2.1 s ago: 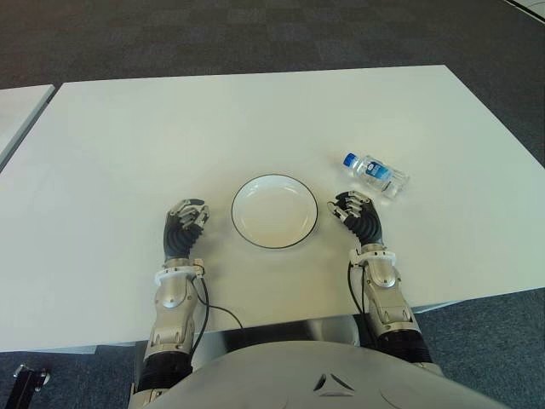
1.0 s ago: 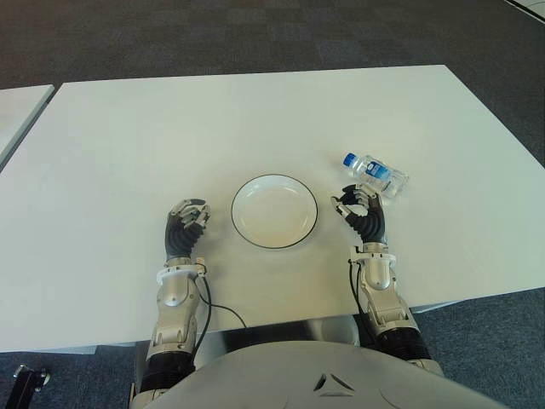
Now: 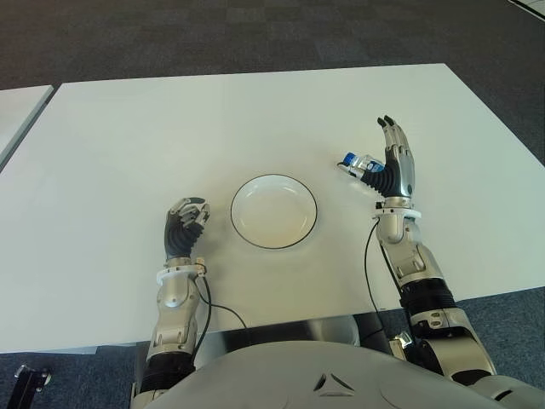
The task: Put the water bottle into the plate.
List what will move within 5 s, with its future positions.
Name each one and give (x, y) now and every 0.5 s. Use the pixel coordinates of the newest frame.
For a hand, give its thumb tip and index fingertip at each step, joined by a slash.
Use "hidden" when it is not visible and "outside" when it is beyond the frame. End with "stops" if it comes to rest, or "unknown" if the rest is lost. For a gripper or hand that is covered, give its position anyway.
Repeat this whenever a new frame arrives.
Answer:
right robot hand: (338, 164)/(379, 119) (341, 158)/(376, 121) (343, 151)/(374, 122) (345, 170)/(368, 140) (347, 181)/(369, 149) (348, 184)/(369, 151) (350, 185)/(372, 154) (351, 185)/(374, 157) (353, 184)/(376, 157) (353, 182)/(376, 156) (345, 176)/(368, 153)

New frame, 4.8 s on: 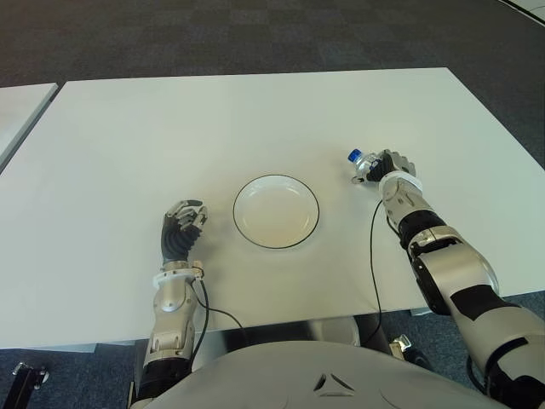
clear water bottle with blue cap: (379, 172) (364, 169) (345, 171) (320, 178) (292, 190) (279, 198) (273, 198) (267, 198) stops
white plate with dark rim: (275, 211) (275, 211) (275, 211) (271, 212) (255, 217) (239, 221) stops
right robot hand: (353, 180)/(376, 155) (333, 170)/(358, 149) (313, 173)/(338, 149) (290, 184)/(311, 154) (268, 206)/(279, 169) (261, 220)/(263, 181) (260, 221)/(257, 181) (259, 222)/(250, 181) (260, 223)/(248, 182) (263, 223)/(247, 182) (266, 223)/(246, 183)

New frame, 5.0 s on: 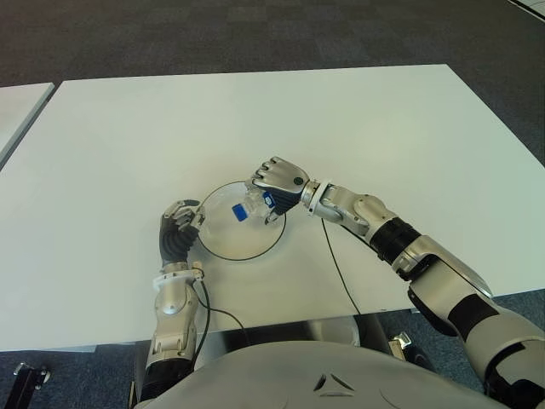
clear water bottle with blue cap: (266, 197) (257, 210) (255, 215) (251, 217) (248, 218) (244, 218) (246, 221) (246, 220) stops
right robot hand: (266, 223)/(246, 183) (262, 235)/(236, 199) (263, 240)/(233, 207) (259, 242)/(229, 209) (256, 244)/(224, 210) (254, 245)/(216, 209) (246, 249)/(212, 210) (243, 251)/(212, 208) (244, 249)/(217, 204) (253, 230)/(232, 189) (260, 234)/(247, 191)

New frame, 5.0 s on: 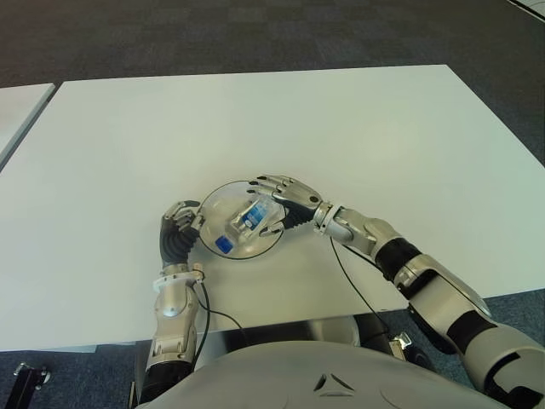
white plate with dark rim: (242, 220) (246, 218) (252, 216) stops
right robot hand: (260, 234)/(247, 191) (273, 238)/(265, 193) (293, 238)/(292, 197) (311, 224)/(318, 188) (323, 216)/(338, 180) (340, 204)/(366, 173) (346, 199)/(374, 173) (345, 195)/(357, 182) (345, 191)/(354, 186) (347, 190)/(350, 188) (344, 193)/(348, 190)

